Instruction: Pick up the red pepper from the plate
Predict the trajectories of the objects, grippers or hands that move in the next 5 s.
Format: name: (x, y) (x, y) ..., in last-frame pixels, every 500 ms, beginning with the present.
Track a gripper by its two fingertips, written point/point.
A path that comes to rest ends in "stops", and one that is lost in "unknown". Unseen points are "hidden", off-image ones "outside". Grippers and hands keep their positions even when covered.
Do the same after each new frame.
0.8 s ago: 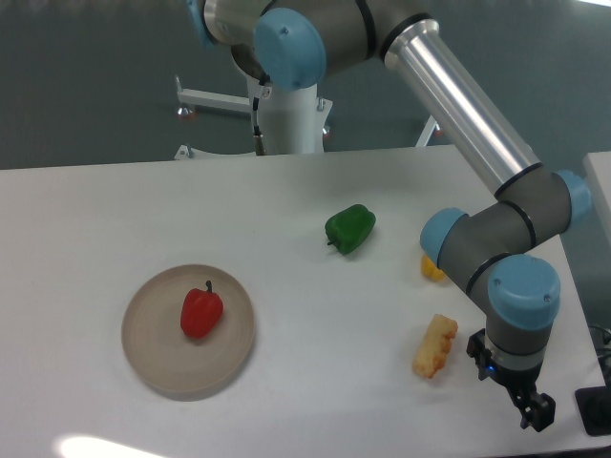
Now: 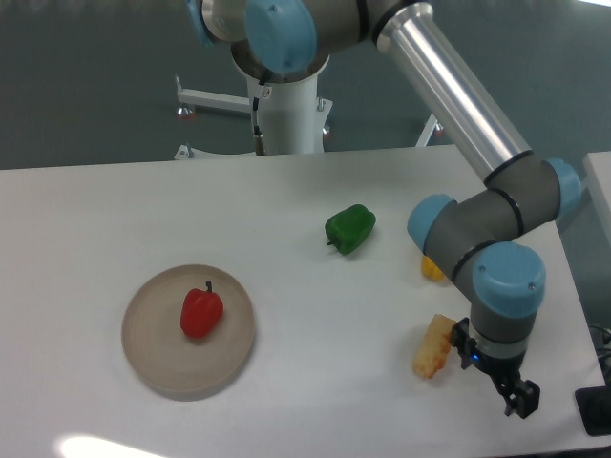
gripper: (510, 411)/(469, 368) (459, 376)/(414, 336) (374, 324)/(324, 294) (274, 302)/(221, 281) (242, 304)/(193, 285) (228, 309)/(181, 290) (228, 313)/(181, 295) (229, 317)/(183, 299) (227, 318)/(181, 301) (222, 318)/(185, 304) (219, 318)/(188, 306)

